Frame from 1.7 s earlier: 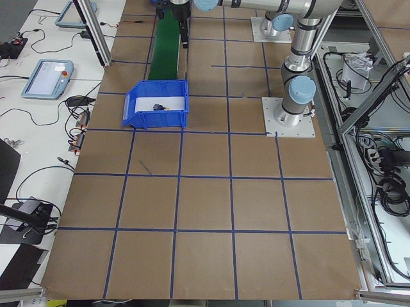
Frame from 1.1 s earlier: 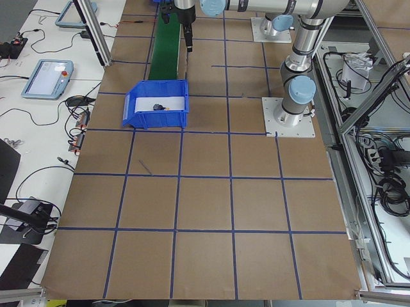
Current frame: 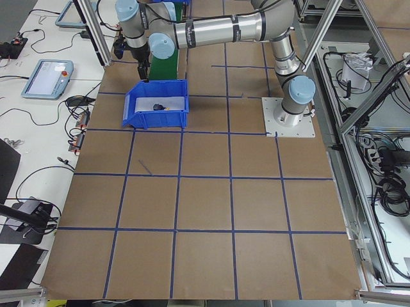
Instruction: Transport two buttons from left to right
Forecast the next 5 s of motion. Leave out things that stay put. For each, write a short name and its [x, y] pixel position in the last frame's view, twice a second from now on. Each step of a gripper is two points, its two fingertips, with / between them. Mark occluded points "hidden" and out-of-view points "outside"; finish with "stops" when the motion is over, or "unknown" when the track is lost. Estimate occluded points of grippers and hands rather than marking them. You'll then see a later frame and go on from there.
yellow push button: [161, 108] [161, 108] [161, 108] [161, 108] [161, 108] [161, 106] [162, 101] [162, 97] [165, 78] [166, 66] [166, 65]
robot's left gripper: [147, 82]/[148, 67] [145, 93]/[150, 79] [145, 103]/[152, 91] [147, 107]/[154, 95] [151, 109]/[158, 98] [154, 111]/[161, 100] [156, 109]/[160, 104] [154, 100]/[157, 95] [158, 77]/[161, 72] [158, 65]/[160, 59] [159, 61]/[160, 56]

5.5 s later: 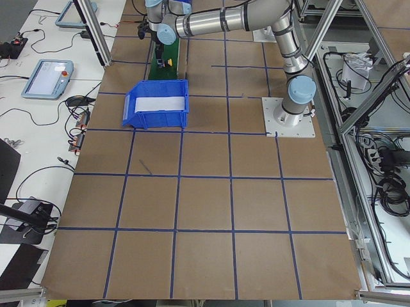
robot's left gripper: [160, 62]/[162, 52] [151, 74]/[156, 62] [145, 88]/[157, 78] [143, 88]/[159, 80] [144, 86]/[159, 78] [158, 83]/[172, 73] [150, 85]/[166, 76] [146, 90]/[163, 84] [143, 93]/[161, 90] [145, 103]/[163, 100] [147, 111]/[164, 108]

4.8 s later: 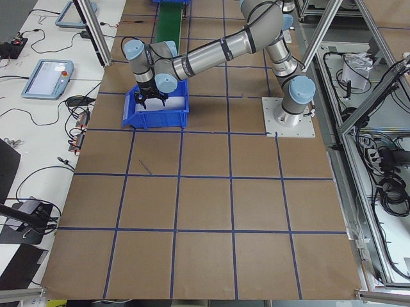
robot's left gripper: [147, 109]/[164, 106] [147, 112]/[164, 109] [145, 114]/[162, 112] [146, 115]/[163, 113] [147, 116]/[164, 113] [148, 116]/[163, 114] [148, 116]/[162, 114] [145, 112]/[160, 110] [145, 104]/[159, 103] [148, 83]/[163, 82] [152, 69]/[166, 67]

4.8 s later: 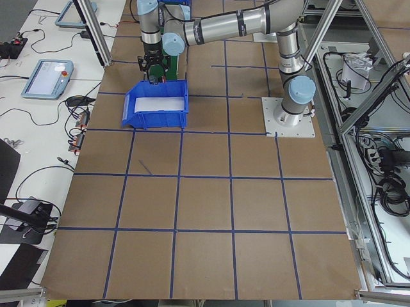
red push button: [157, 79] [160, 69] [160, 68] [159, 68] [156, 68] [156, 67] [156, 67] [157, 67] [157, 65] stops
robot's left gripper: [151, 73]/[165, 70] [153, 67]/[166, 63] [153, 68]/[166, 63] [148, 69]/[160, 64] [148, 67]/[162, 62] [151, 65]/[165, 59] [156, 63]/[170, 56] [176, 54]/[185, 44] [183, 50]/[190, 39] [184, 51]/[190, 39] [187, 48]/[191, 36]
robot's right gripper: outside outside [187, 1]/outside [174, 11]/[174, 2] [162, 20]/[162, 11] [160, 29]/[159, 20] [162, 32]/[162, 24] [168, 31]/[168, 27] [164, 17]/[163, 14] outside outside

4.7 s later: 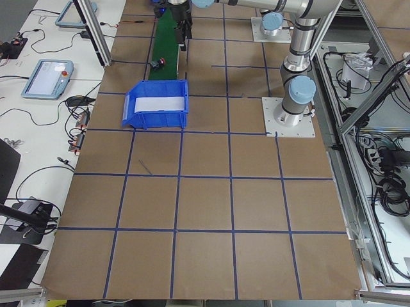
red push button: [157, 63] [157, 62] [158, 60] [158, 59] [159, 57] [159, 55] [159, 53] [160, 52] [160, 51] stops

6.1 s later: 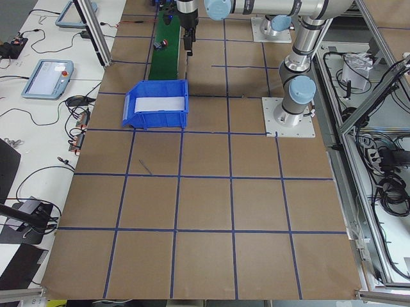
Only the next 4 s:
red push button: [160, 45] [161, 43] [161, 42] [161, 40] [162, 39] [163, 37] [163, 36] stops
robot's left gripper: [190, 56]/[193, 43] [187, 57]/[190, 44] [186, 57]/[189, 44] [186, 56]/[189, 43] [185, 55]/[188, 43] [184, 55]/[187, 42] stops
robot's right gripper: [160, 14]/[153, 9] [157, 34]/[150, 30] [156, 40]/[149, 35] [163, 42]/[155, 38] [165, 39]/[158, 36] [167, 38]/[160, 35] [167, 39]/[161, 36] [166, 38]/[162, 36] [165, 31]/[163, 30]

